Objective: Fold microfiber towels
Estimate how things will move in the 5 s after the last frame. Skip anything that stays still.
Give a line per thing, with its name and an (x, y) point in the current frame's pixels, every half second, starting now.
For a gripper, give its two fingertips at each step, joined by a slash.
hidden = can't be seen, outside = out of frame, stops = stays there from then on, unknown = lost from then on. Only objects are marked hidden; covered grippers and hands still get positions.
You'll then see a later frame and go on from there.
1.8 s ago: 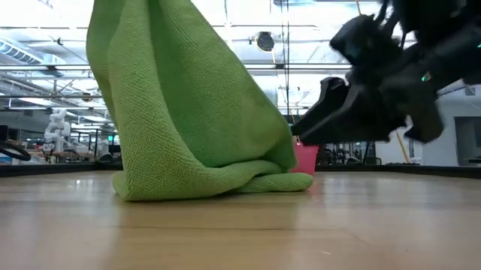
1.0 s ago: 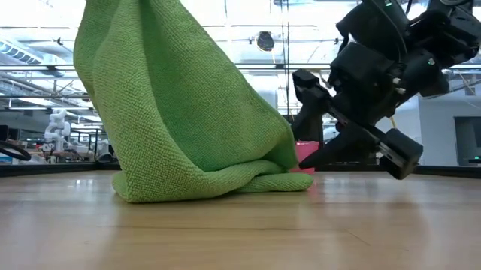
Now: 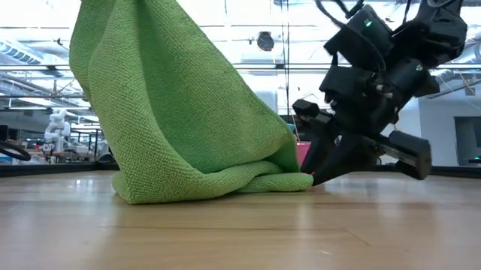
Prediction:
green microfiber towel: (179, 109) (179, 108) (179, 107) (179, 106) (231, 44) (213, 39) (188, 79) (188, 122) (175, 114) (154, 79) (225, 83)
robot's left gripper: outside outside outside outside outside outside outside (145, 25)/(146, 24) (127, 44)/(127, 43) outside outside
robot's right gripper: (311, 182)/(303, 177) (305, 163)/(287, 152) (304, 186)/(292, 179) (310, 158)/(310, 158) outside outside outside (332, 66)/(332, 66) (337, 91)/(337, 91) (349, 8)/(349, 8) outside

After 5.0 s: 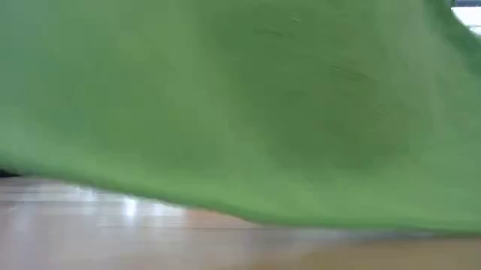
green microfiber towel: (225, 83) (188, 146) (188, 151) (188, 164) (192, 175) (199, 181) (201, 184) (201, 184) (203, 184) (207, 181) (199, 187)
robot's left gripper: outside (142, 44)/(142, 43) (125, 50)/(125, 50) (111, 84)/(111, 84) (90, 112)/(89, 112) (76, 107)/(65, 101) (108, 70)/(102, 58) (222, 134)/(225, 132) (217, 193)/(220, 195) (215, 193)/(218, 195) (210, 151)/(209, 146)
robot's right gripper: outside (340, 86)/(340, 86) (339, 96)/(339, 96) (369, 122)/(369, 122) (400, 149)/(399, 150) (415, 113)/(400, 127) (391, 118)/(379, 126) (427, 163)/(416, 170) (429, 179)/(411, 188) (461, 147)/(430, 169) outside/(479, 144)

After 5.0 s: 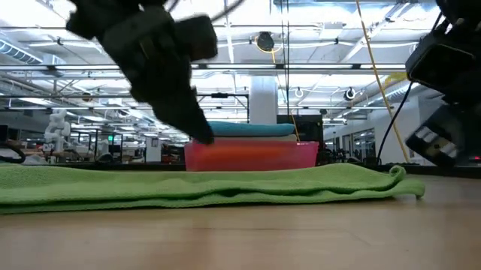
green microfiber towel: (199, 187) (199, 187) (199, 187) (199, 187) (199, 187) (198, 186) (196, 185) (194, 184) (194, 178) (194, 184) (198, 187)
robot's left gripper: (210, 151)/(209, 146) (130, 109)/(119, 97) outside outside outside outside outside outside outside outside outside
robot's right gripper: outside/(479, 144) (421, 145)/(396, 150) (423, 157)/(396, 163) (415, 155)/(390, 163) (416, 159)/(391, 166) (417, 162)/(393, 169) (413, 158)/(390, 167) (396, 161)/(395, 162) (393, 148)/(393, 148) (411, 139)/(405, 142) (397, 125)/(381, 135)

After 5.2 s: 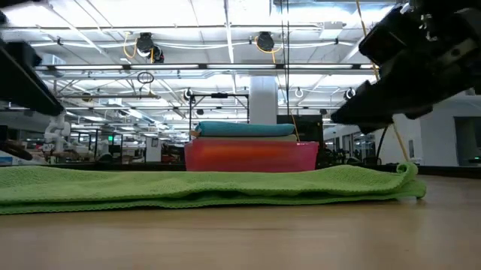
green microfiber towel: (199, 188) (195, 186) (192, 184) (199, 186) (202, 187) (196, 185) (197, 187) (199, 189) (191, 191) (184, 192) (184, 192)
robot's left gripper: (56, 108)/(43, 103) (62, 187)/(60, 187) (97, 142)/(96, 141) (109, 173)/(109, 173) (47, 186)/(46, 187) (69, 125)/(68, 124) (78, 118)/(65, 105) (71, 145)/(63, 139) outside outside outside
robot's right gripper: (344, 112)/(337, 119) (327, 183)/(326, 183) (315, 131)/(315, 131) (350, 179)/(349, 180) (405, 207)/(403, 207) (389, 173)/(387, 174) (389, 166)/(387, 167) (302, 134)/(301, 134) (289, 194)/(289, 194) stops

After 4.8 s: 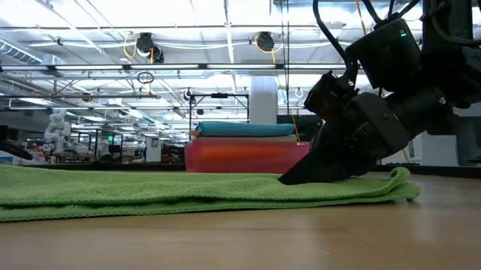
green microfiber towel: (184, 192) (184, 192) (184, 192) (184, 192) (184, 192) (184, 192) (186, 192) (222, 187) (250, 170) (259, 155) (259, 148)
robot's left gripper: outside outside (69, 94)/(59, 85) (224, 57)/(228, 39) (348, 75)/(394, 58) (377, 179)/(428, 187) (385, 198)/(395, 201) (426, 140)/(428, 140) (445, 102)/(454, 99) (426, 57)/(433, 54) (434, 30)/(437, 28)
robot's right gripper: (288, 196)/(288, 196) (284, 184)/(283, 185) (301, 121)/(301, 121) (369, 119)/(369, 119) (392, 141)/(391, 141) (396, 141)/(396, 141) (390, 123)/(389, 123) (431, 116)/(399, 119) outside/(416, 157) outside/(426, 167) (471, 205)/(405, 176)

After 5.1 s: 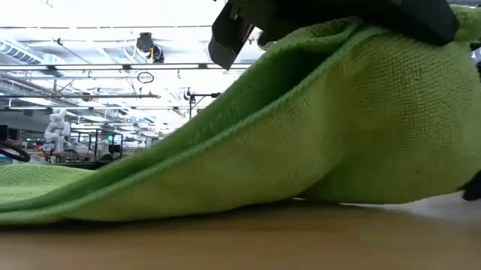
green microfiber towel: (259, 146) (214, 113) (222, 97) (291, 68) (279, 73) (274, 87) (256, 120) (250, 145) (249, 163) (248, 179) (248, 180)
robot's left gripper: (431, 31)/(439, 26) outside outside outside outside outside (221, 3)/(221, 2) (205, 83)/(205, 83) (205, 113)/(205, 112) (186, 144)/(193, 143) (215, 80)/(224, 71)
robot's right gripper: (460, 197)/(412, 176) (405, 56)/(403, 56) outside outside outside outside (346, 33)/(344, 35) (291, 85)/(290, 86) (285, 99)/(284, 100) (279, 100)/(275, 103) (287, 79)/(281, 85)

